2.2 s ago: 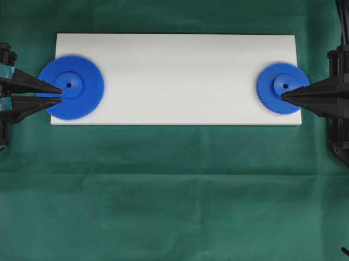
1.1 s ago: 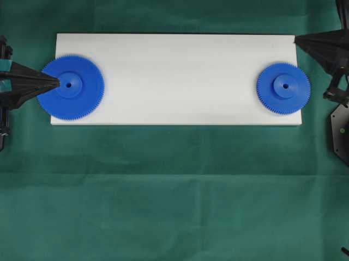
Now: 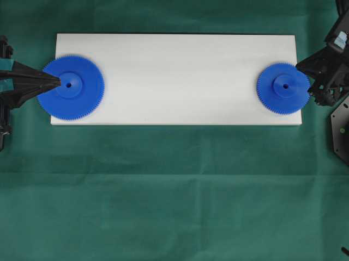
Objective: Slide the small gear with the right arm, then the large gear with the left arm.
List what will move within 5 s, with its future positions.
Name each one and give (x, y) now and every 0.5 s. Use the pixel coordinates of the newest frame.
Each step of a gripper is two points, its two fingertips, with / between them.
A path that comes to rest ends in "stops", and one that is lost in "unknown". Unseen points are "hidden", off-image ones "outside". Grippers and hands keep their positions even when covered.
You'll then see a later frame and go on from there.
small blue gear: (284, 88) (284, 88) (284, 88) (281, 88) (279, 89) (236, 87) (166, 87) (132, 91) (126, 93) (131, 93) (176, 85)
robot's left gripper: (53, 79)/(53, 79) (53, 80)/(53, 80) (53, 80)/(53, 80) (53, 80)/(53, 80) (54, 81)/(54, 81) (53, 80)/(53, 80) (53, 81)/(53, 81) (53, 81)/(53, 81) (53, 82)/(53, 82) (53, 82)/(53, 82) (44, 82)/(44, 82)
robot's right gripper: (295, 73)/(305, 60) (288, 87)/(297, 75) (285, 91)/(294, 79) (282, 93)/(291, 81) (281, 94)/(291, 82) (242, 96)/(249, 83) (158, 94)/(164, 79) (123, 100)/(127, 83) (124, 100)/(127, 83) (126, 100)/(130, 83) (173, 92)/(179, 77)

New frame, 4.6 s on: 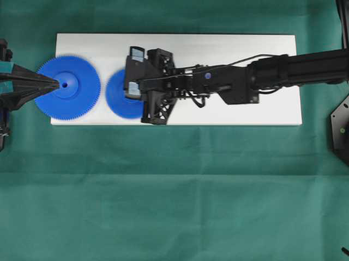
small blue gear: (132, 93) (190, 82) (236, 86) (281, 90) stops
robot's left gripper: (51, 82)/(51, 82) (43, 83)/(43, 83) (43, 84)/(43, 84) (45, 84)/(45, 84) (49, 89)/(49, 89) (51, 91)/(51, 91) (53, 90)/(53, 90) (51, 73)/(51, 73) (49, 75)/(49, 75) (64, 80)/(64, 80) (71, 79)/(71, 79)
robot's right gripper: (132, 100)/(136, 83) (190, 90)/(197, 75) (258, 94)/(267, 83) (284, 96)/(295, 86) (284, 92)/(294, 81) (292, 75)/(301, 63) (292, 76)/(300, 63) (290, 76)/(298, 63) (287, 78)/(295, 65) (287, 80)/(295, 66) (287, 84)/(295, 70)

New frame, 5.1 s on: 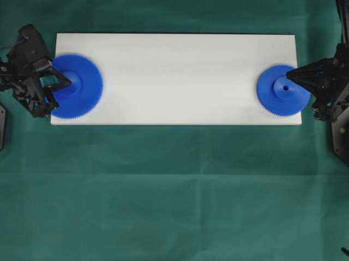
large blue gear: (70, 86) (101, 85) (132, 84) (175, 86) (214, 91) (230, 94) (228, 94) (181, 88) (118, 87) (98, 87) (90, 88)
robot's left gripper: (72, 78)/(72, 78) (74, 80)/(74, 80) (123, 83)/(123, 83) (208, 86)/(208, 86) (239, 93)/(239, 93) (239, 93)/(239, 93) (238, 93)/(238, 93) (186, 90)/(186, 90) (112, 83)/(112, 83) (83, 85)/(83, 85) (85, 80)/(85, 80)
robot's right gripper: (287, 84)/(295, 71) (287, 85)/(295, 71) (287, 86)/(294, 73) (287, 88)/(294, 74) (286, 92)/(293, 77) (286, 92)/(293, 78) (287, 92)/(293, 78) (286, 93)/(293, 78) (286, 95)/(292, 80) stops

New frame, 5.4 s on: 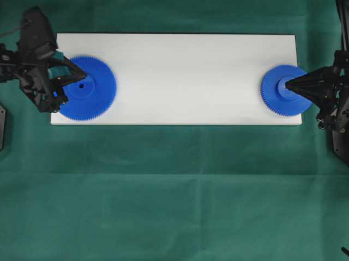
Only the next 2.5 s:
robot's left gripper: (88, 72)/(88, 72) (79, 73)/(79, 73) (77, 107)/(77, 107) (75, 119)/(75, 119) (70, 125)/(70, 125) (68, 128)/(68, 128)
robot's right gripper: (287, 95)/(293, 80) (288, 94)/(294, 79) (286, 119)/(286, 99) (290, 137)/(288, 117) (294, 139)/(292, 120) (294, 139)/(292, 120)

